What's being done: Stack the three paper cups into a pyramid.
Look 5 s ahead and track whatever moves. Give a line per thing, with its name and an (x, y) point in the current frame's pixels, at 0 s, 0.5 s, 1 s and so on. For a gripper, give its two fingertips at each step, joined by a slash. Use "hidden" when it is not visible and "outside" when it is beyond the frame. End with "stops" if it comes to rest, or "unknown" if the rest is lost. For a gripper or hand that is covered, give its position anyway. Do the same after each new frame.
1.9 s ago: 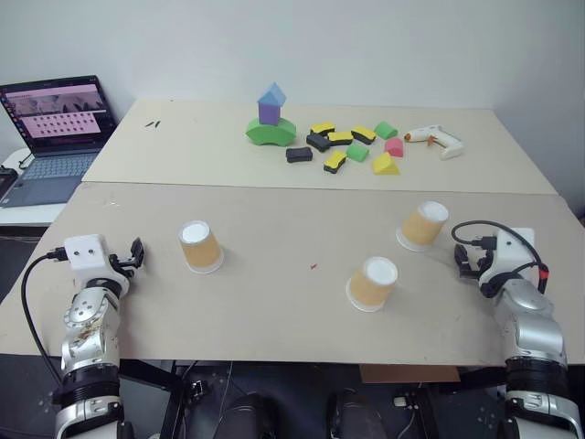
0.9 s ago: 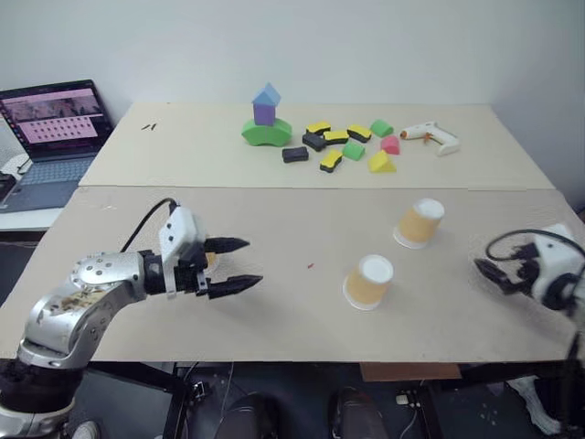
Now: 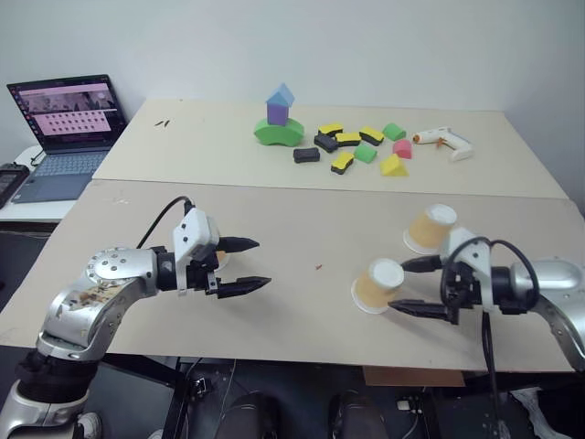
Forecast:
tan paper cup: (376, 285) (379, 287) (338, 263) (296, 238) (287, 232) stops
tan paper cup: (428, 229) (432, 230) (429, 229) (425, 227) (424, 227) (424, 227) (424, 227) (426, 222) (424, 221) (392, 213) (339, 230)
left gripper: (271, 279)/(260, 244) (273, 277)/(261, 242) (276, 279)/(263, 244) (279, 280)/(266, 247) (281, 280)/(267, 246) (282, 278)/(268, 245) (283, 276)/(270, 243) (282, 272)/(267, 241) stops
right gripper: (388, 304)/(399, 265) (372, 294)/(383, 259) (329, 267)/(341, 236) (286, 240)/(300, 214) (317, 244)/(336, 222) (384, 259)/(413, 244) (441, 256)/(480, 251) (421, 217)/(458, 212) (411, 206)/(441, 200) (374, 202)/(402, 185) (320, 227)/(342, 204)

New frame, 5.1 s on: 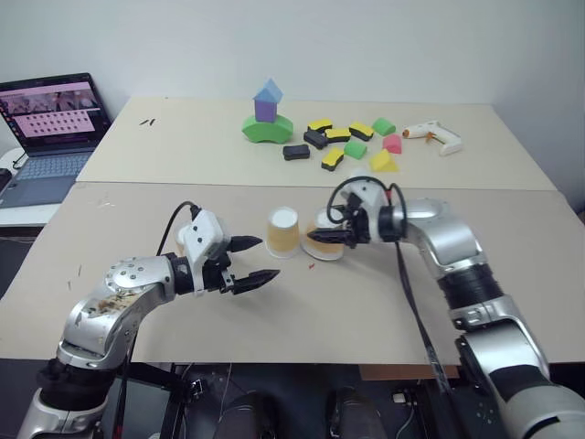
tan paper cup: (198, 247) (198, 247) (198, 247) (201, 246) (211, 241) (216, 233) stops
tan paper cup: (284, 232) (263, 230) (262, 229) (265, 228) stops
tan paper cup: (324, 234) (302, 234) (302, 235) (306, 235) stops
left gripper: (280, 271)/(262, 241) (279, 269)/(260, 240) (274, 265)/(252, 239) (244, 258)/(209, 243) (216, 260)/(179, 250) (227, 220)/(191, 209) (225, 208)/(194, 199) (226, 205)/(205, 199) (236, 215)/(197, 202) (228, 234)/(190, 222) (244, 221)/(208, 206)
right gripper: (306, 234)/(326, 209) (284, 234)/(303, 208) (290, 224)/(306, 196) (316, 203)/(335, 173) (325, 207)/(344, 179) (327, 204)/(346, 176) (330, 204)/(350, 176) (333, 206)/(356, 180) (335, 211)/(357, 184) stops

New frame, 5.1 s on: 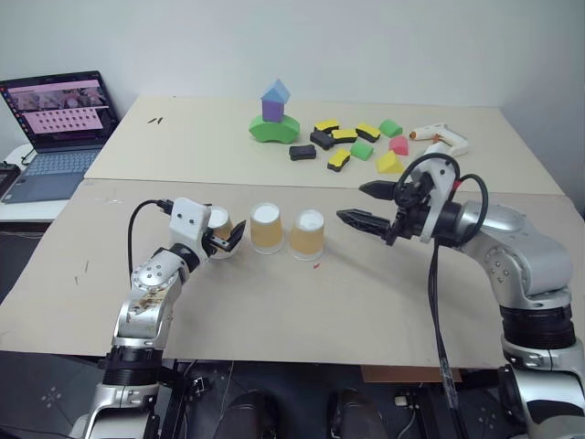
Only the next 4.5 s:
tan paper cup: (217, 233) (220, 234) (216, 119) (282, 166) (286, 187) (286, 195) stops
left gripper: (246, 219)/(210, 204) (239, 215)/(213, 204) (240, 99)/(204, 78) (309, 158)/(294, 126) (313, 184)/(301, 154) (311, 192)/(301, 164) (313, 191)/(302, 161) (312, 159)/(301, 126) (244, 134)/(217, 113) (150, 174)/(104, 174)
right gripper: (336, 212)/(358, 187) (337, 212)/(360, 187) (339, 218)/(364, 194) (346, 225)/(373, 206) (350, 225)/(377, 205) (353, 224)/(380, 204) (354, 224)/(380, 204) (353, 224)/(380, 204) (377, 215)/(408, 197) (413, 201)/(451, 186)

